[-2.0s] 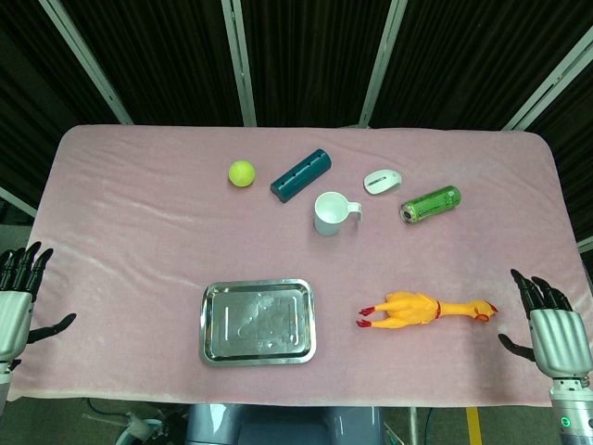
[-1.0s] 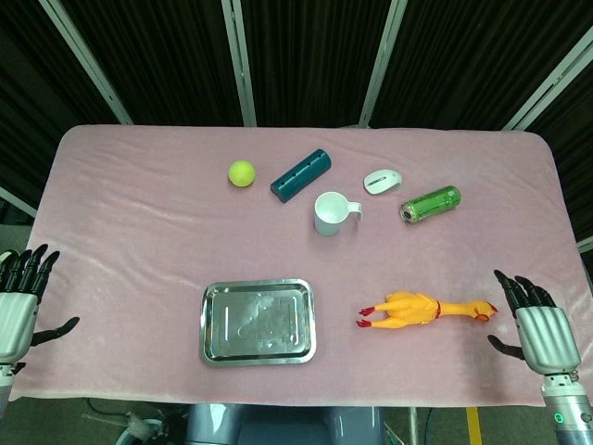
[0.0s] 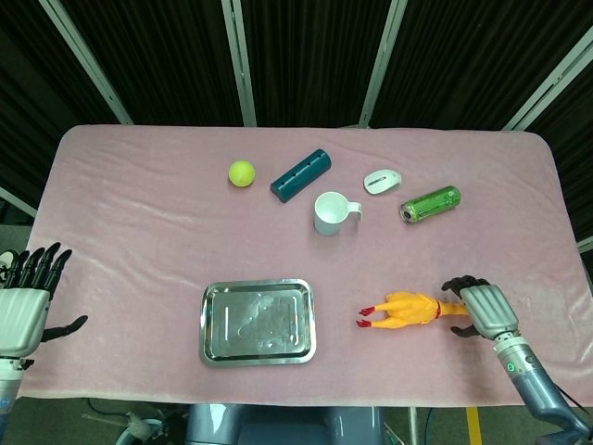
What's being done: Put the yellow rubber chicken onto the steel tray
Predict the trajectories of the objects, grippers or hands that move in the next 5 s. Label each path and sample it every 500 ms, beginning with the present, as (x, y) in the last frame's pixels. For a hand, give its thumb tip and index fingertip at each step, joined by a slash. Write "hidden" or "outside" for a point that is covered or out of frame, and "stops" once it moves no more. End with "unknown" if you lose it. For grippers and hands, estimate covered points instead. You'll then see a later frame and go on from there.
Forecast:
yellow rubber chicken: (421, 310) (421, 310) (418, 311) (411, 305) (407, 297) (388, 294) (343, 302) (310, 306) (299, 305) (302, 302) (303, 299)
left robot hand: (86, 316)/(70, 250) (85, 317)/(68, 251) (84, 317)/(68, 251) (89, 317)/(75, 251) (116, 320)/(111, 252) (160, 322)/(165, 256) (224, 324)/(238, 263) (267, 323)/(284, 267) (288, 317)/(298, 276) (292, 308)/(297, 283) (292, 308)/(298, 278)
right robot hand: (451, 328)/(442, 288) (448, 325)/(443, 298) (442, 318)/(443, 304) (436, 316)/(438, 304) (433, 313)/(435, 300) (415, 311)/(417, 297) (373, 313)/(373, 299) (342, 314)/(341, 300) (331, 314)/(330, 300) (332, 310)/(332, 297) (334, 308)/(333, 295)

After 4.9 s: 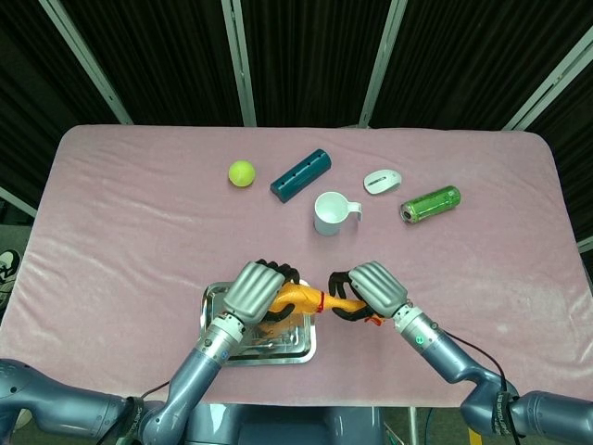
left robot hand: (293, 306)/(297, 282) (288, 317)/(298, 259) (287, 313)/(297, 262) (290, 304)/(299, 271) (293, 302)/(300, 276) (291, 309)/(300, 269) (288, 315)/(292, 252) (293, 318)/(294, 255) (299, 307)/(296, 274) (300, 303)/(296, 278) (292, 307)/(291, 270)

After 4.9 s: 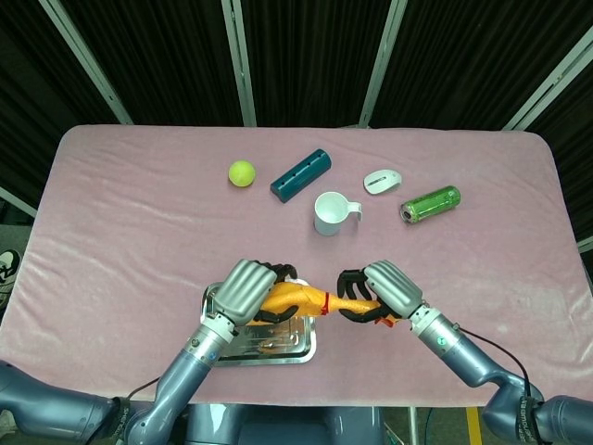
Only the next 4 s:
yellow rubber chicken: (308, 301) (312, 297) (285, 316) (254, 327) (247, 326) (248, 331) stops
left robot hand: (296, 307)/(296, 277) (276, 306)/(273, 240) (215, 291)/(198, 217) (175, 279)/(150, 210) (166, 275)/(140, 206) (167, 273)/(140, 202) (158, 270)/(131, 199) (131, 277)/(104, 211) (111, 291)/(84, 228)
right robot hand: (340, 310)/(340, 297) (345, 307)/(346, 294) (320, 322)/(320, 309) (287, 332)/(287, 318) (280, 329)/(280, 317) (285, 332)/(273, 292) (311, 314)/(294, 258) (386, 279)/(381, 231) (450, 275)/(453, 224)

